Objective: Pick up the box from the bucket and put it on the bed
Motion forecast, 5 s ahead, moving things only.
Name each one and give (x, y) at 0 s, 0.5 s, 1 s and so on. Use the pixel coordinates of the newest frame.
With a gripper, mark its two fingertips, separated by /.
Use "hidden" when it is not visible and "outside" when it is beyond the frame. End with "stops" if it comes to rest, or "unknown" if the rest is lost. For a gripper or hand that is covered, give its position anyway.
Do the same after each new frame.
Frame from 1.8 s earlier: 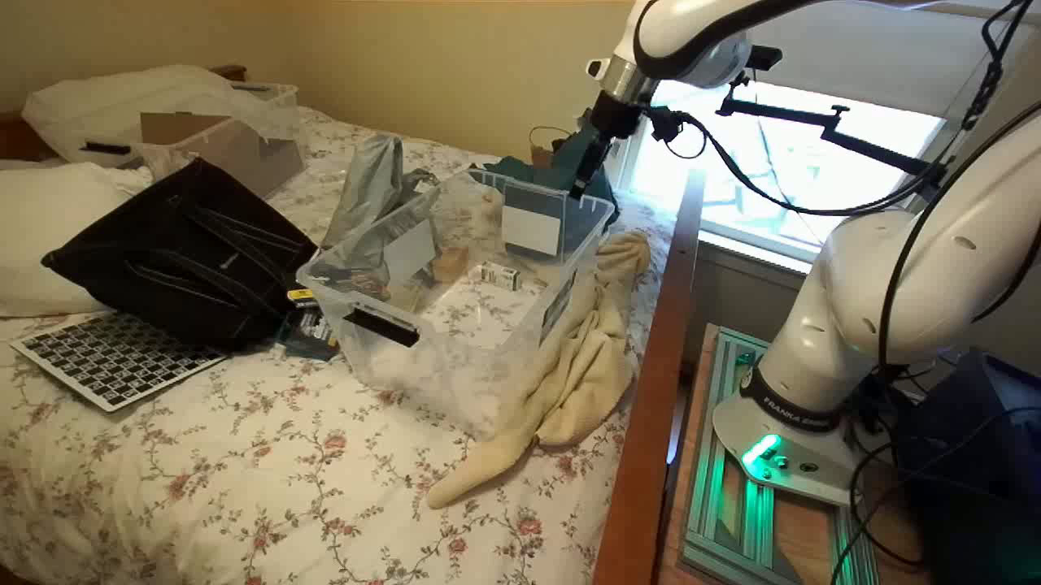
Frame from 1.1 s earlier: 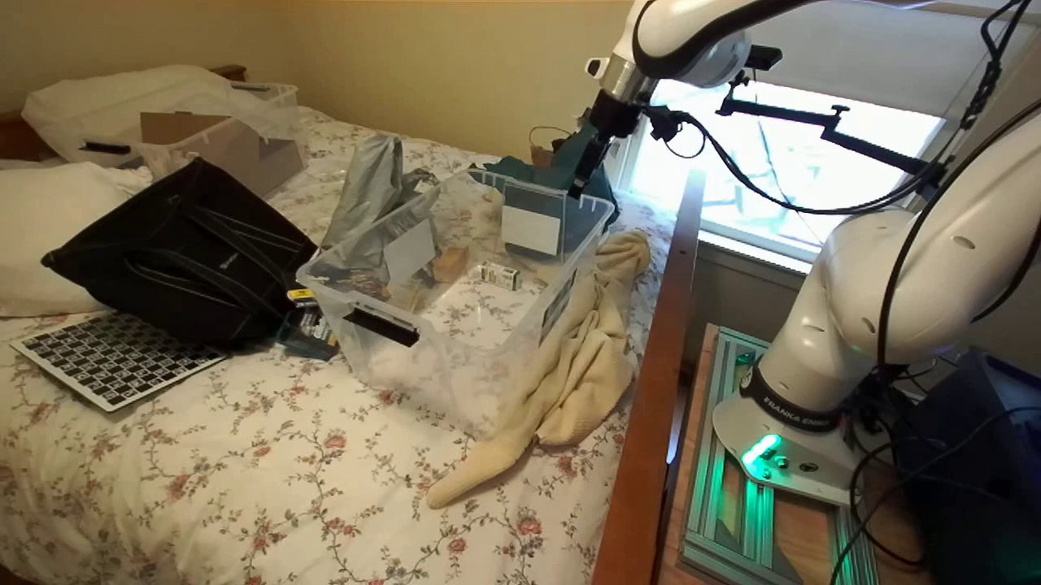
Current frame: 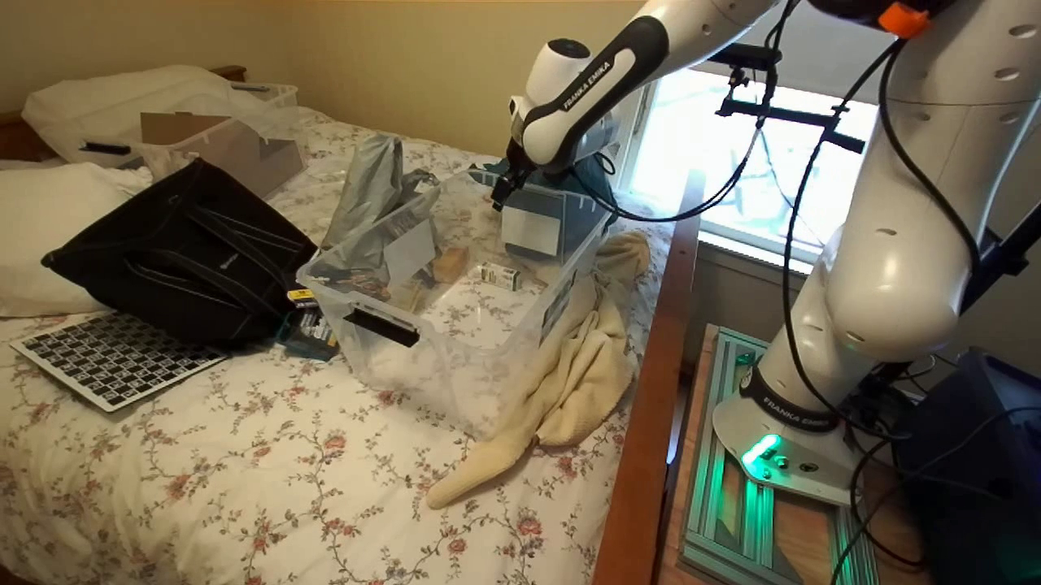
gripper: (516, 187)/(497, 207) (511, 192)/(492, 212) (512, 220)/(494, 239) (505, 238)/(487, 256) (498, 247)/(480, 265) (494, 250)/(477, 268) (496, 257)/(479, 275) (499, 251)/(476, 270) (506, 232)/(482, 254) (510, 243)/(487, 266) (509, 255)/(485, 277)

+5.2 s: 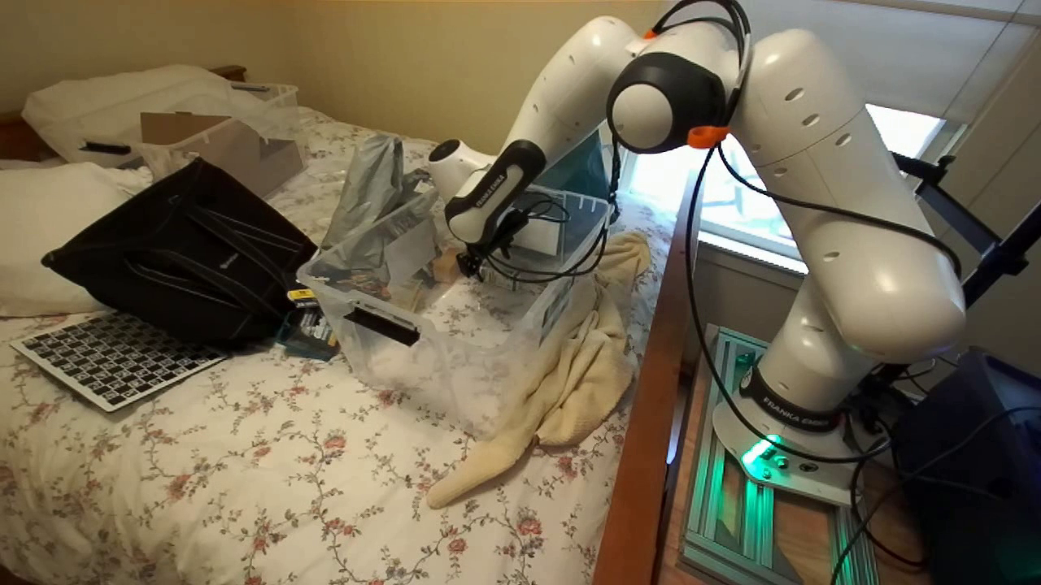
small white box: (498, 276) (498, 276) (497, 275) (497, 274) (494, 265) (495, 236) (496, 202) (487, 178) (480, 161) (481, 161) (474, 151)
gripper: (506, 257)/(481, 278) (500, 261)/(476, 281) (493, 268)/(475, 283) (486, 271)/(480, 276) (482, 264)/(481, 265) (482, 243)/(481, 244) (483, 206)/(481, 207) (474, 167)/(472, 167) (463, 146)/(461, 146) (463, 146)/(461, 146) (457, 132)/(455, 133)

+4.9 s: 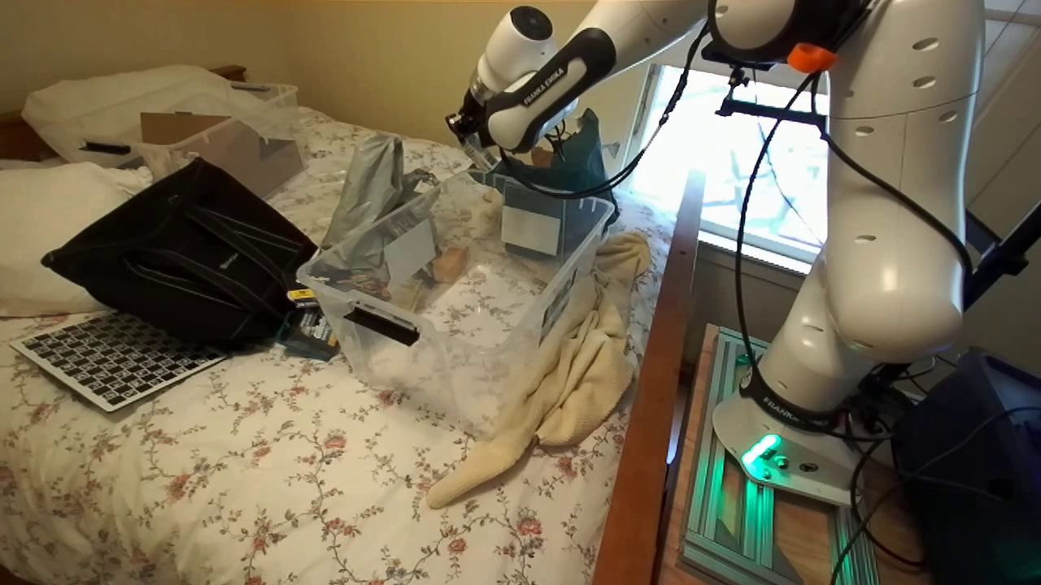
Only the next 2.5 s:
small white box: (478, 154) (461, 141) (442, 141) (432, 149) (445, 247) (441, 249)
gripper: (462, 137)/(460, 138) (441, 120)/(440, 121) (423, 122)/(421, 123) (411, 123)/(409, 123) (415, 121)/(399, 125) (430, 115)/(401, 123)

